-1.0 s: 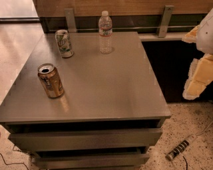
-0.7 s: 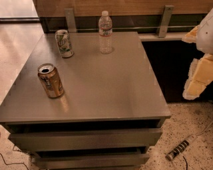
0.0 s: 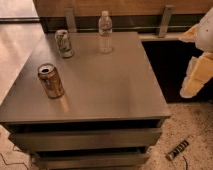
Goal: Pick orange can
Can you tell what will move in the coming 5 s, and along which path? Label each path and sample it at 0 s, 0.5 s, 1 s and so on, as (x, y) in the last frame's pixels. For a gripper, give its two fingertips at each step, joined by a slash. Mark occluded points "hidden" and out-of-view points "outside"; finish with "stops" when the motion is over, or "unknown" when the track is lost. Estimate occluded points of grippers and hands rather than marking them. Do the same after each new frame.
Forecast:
robot gripper: (180, 39)/(184, 95) (169, 41)/(172, 96) (147, 43)/(148, 98) (131, 43)/(132, 98) (123, 43)/(123, 99) (113, 44)/(111, 95) (103, 46)/(96, 94) (92, 50)/(82, 93) (82, 53)/(71, 94) (75, 54)/(64, 95) (68, 56)/(57, 97)

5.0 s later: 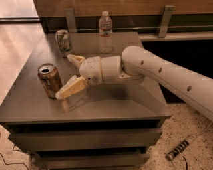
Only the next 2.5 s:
robot gripper: (68, 56)/(57, 97) (60, 59)/(50, 97) (53, 65)/(46, 92) (48, 69)/(43, 87) stops

